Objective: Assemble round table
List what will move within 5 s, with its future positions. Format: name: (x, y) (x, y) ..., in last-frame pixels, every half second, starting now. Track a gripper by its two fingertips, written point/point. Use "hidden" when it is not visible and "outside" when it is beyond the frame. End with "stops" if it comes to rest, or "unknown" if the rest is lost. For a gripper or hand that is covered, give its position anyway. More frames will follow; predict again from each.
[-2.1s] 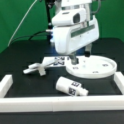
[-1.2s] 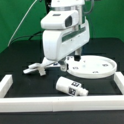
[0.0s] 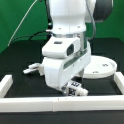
white cylindrical table leg: (71, 87) (70, 85) (69, 78) (68, 66) (63, 56) (56, 51) (37, 42) (31, 49) (28, 55) (26, 60) (25, 63)
gripper: (67, 93)/(78, 83) (70, 91)/(76, 86) (70, 74)/(73, 71) (70, 70)/(72, 66) (64, 56)/(64, 53) (59, 53)/(59, 51) (39, 41)/(39, 39) (33, 47)/(32, 44) (34, 55)/(34, 51) (28, 62)/(27, 58) (26, 65)/(26, 61)

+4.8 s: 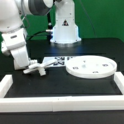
gripper: (26, 65)/(26, 61) (27, 66)/(25, 60) (26, 60)/(26, 52) (41, 48)/(44, 40) (47, 50)/(50, 43) (59, 51)/(67, 43) (69, 53)/(78, 46) (77, 57)/(89, 51) (80, 60)/(92, 55) (86, 64)/(98, 59) (87, 67)/(97, 63)

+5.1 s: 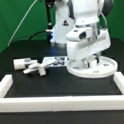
white round tabletop: (92, 66) (89, 61) (88, 60) (87, 65) (87, 70) (87, 76) (84, 81) (83, 85) (86, 85) (87, 86) (87, 86)
gripper: (88, 67)/(97, 63) (85, 62)/(92, 59) (85, 59)/(93, 56) (83, 65)/(92, 61) (83, 67)/(92, 63) (82, 78)/(90, 73) (79, 82)/(87, 77) (78, 87)/(87, 81) (81, 87)/(89, 81) (81, 87)/(91, 81) (72, 76)/(88, 68)

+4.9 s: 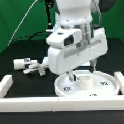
gripper: (74, 80)/(90, 72) (72, 71)/(92, 65) (56, 58)/(75, 54) (53, 57)/(72, 53) (36, 56)/(54, 52) (33, 58)/(51, 54) (29, 61)/(46, 57) (29, 65)/(45, 61) (29, 65)/(45, 61) (18, 62)/(34, 61) (19, 60)/(37, 59)

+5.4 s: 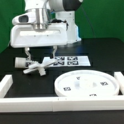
white cross-shaped table base: (40, 67) (40, 67) (41, 67) (43, 67) (44, 67) (45, 67) (45, 67) (46, 66) (43, 65) (43, 64) (51, 59)
gripper: (31, 60)/(49, 59) (32, 60)/(49, 59) (32, 65)/(49, 63) (34, 66)/(51, 64) (39, 66)/(55, 65) (38, 68)/(54, 67) (38, 68)/(54, 67) (39, 69)/(55, 68) (35, 71)/(51, 69) (38, 70)/(47, 70) (52, 63)/(61, 62)

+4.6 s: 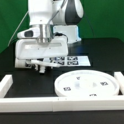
white cross-shaped table base: (43, 64) (53, 58) (63, 52) (64, 57) (63, 62) (63, 63) (66, 63) (67, 63) (67, 63) stops
gripper: (38, 70)/(47, 70) (57, 60)/(66, 58) (59, 59)/(69, 57) (58, 64)/(67, 62) (60, 68)/(69, 66) (57, 68)/(66, 66) (62, 68)/(71, 66) (64, 68)/(72, 66) (61, 69)/(75, 65) (59, 69)/(74, 65) (58, 64)/(74, 60)

